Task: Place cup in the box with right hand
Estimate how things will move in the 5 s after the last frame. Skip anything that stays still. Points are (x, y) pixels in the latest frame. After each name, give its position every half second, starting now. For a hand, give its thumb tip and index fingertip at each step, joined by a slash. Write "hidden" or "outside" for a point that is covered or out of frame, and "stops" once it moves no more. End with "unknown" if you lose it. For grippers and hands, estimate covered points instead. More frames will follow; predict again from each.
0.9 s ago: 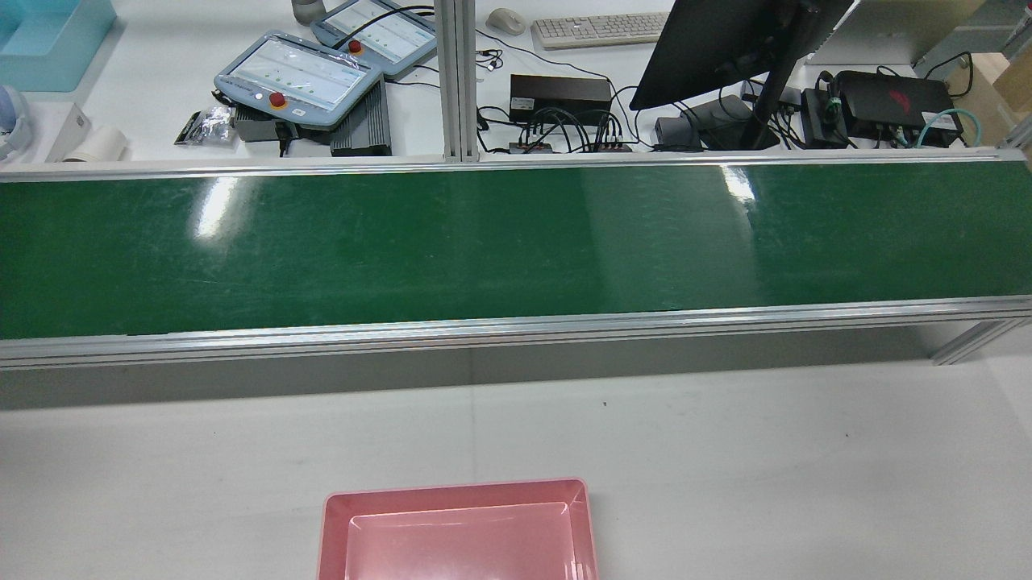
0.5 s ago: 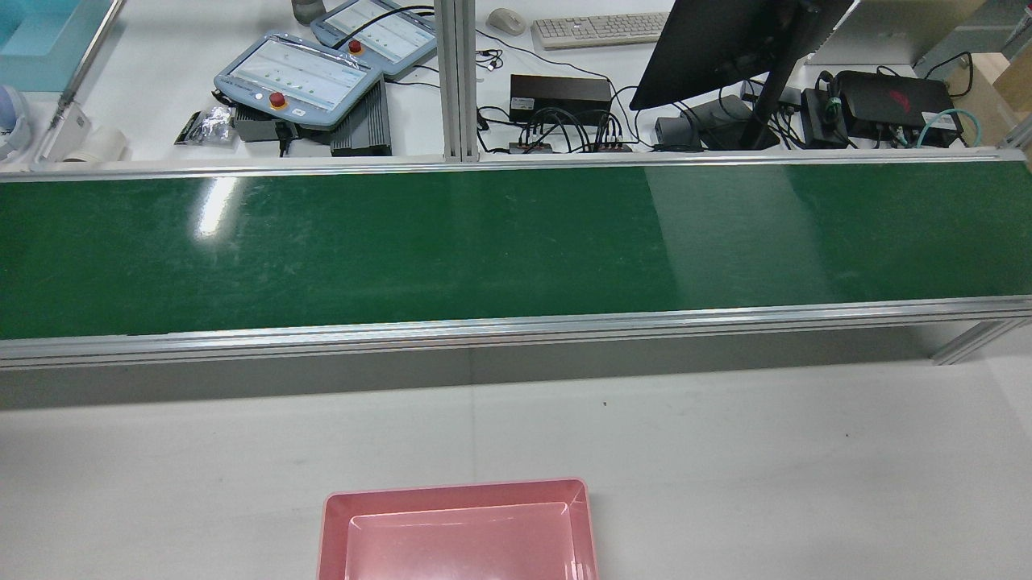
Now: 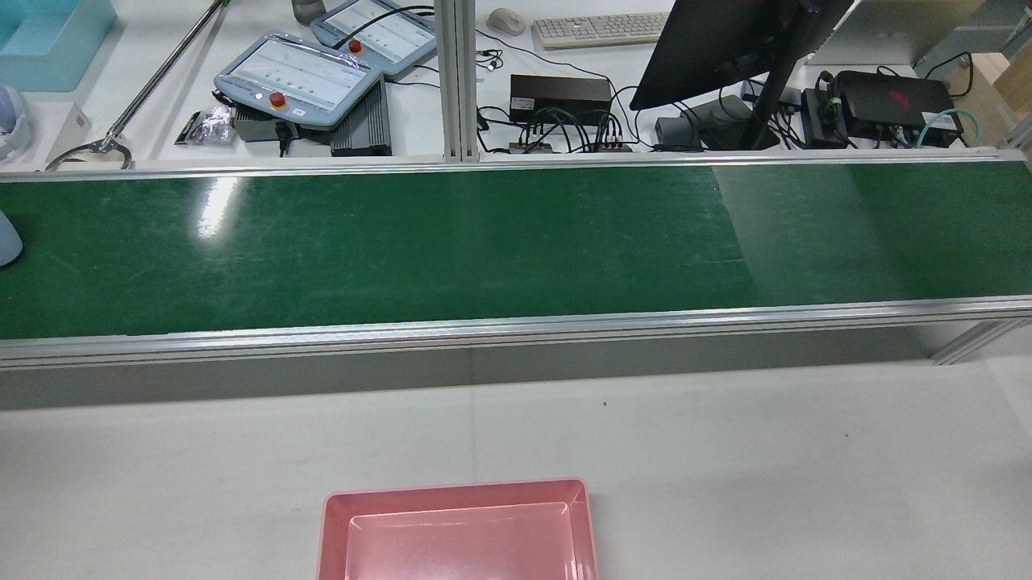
light blue plastic cup: (0, 226) (59, 220) (146, 217) (200, 215) (284, 213) (392, 209) (467, 208) (564, 205) (649, 204) (688, 201) (723, 197)
right robot hand: outside (834, 153)/(824, 100) (775, 199)/(769, 139) (766, 212)/(761, 150) (745, 213)/(743, 150) (714, 210)/(715, 144) (697, 224)/(696, 156) (688, 235)/(687, 167) stops

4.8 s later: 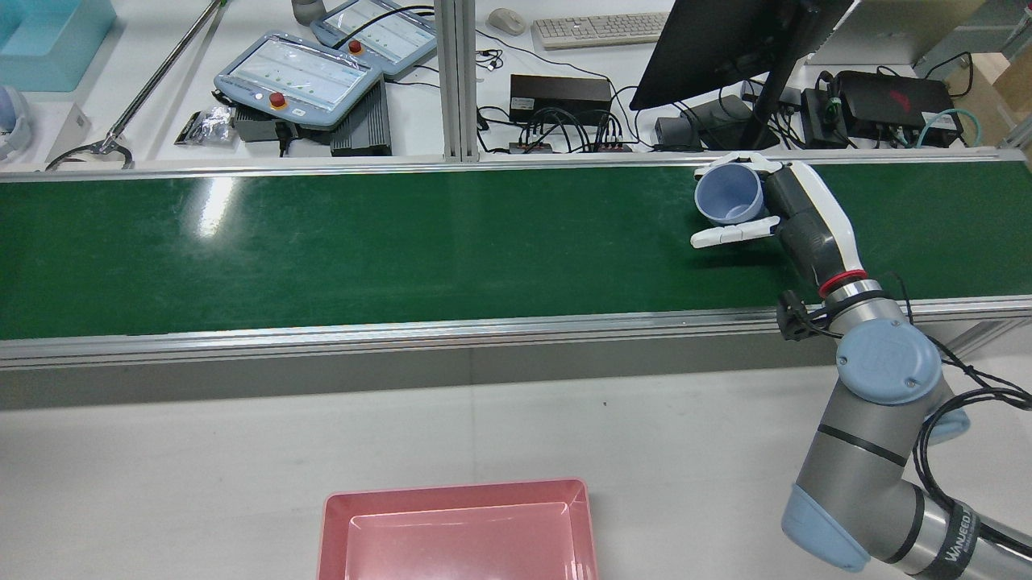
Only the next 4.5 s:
light blue plastic cup: (729, 197) (712, 197) (694, 197) (622, 309) (532, 458) (494, 533) (509, 536) (505, 544) (495, 547) (495, 543)
right robot hand: (693, 242)/(697, 174) (674, 240)/(674, 175) (655, 237)/(651, 175) (605, 352)/(576, 285) (546, 504)/(484, 431) (518, 578)/(439, 497) (523, 578)/(440, 487) (539, 545)/(477, 422) (685, 398)/(643, 276) (861, 245)/(821, 153)

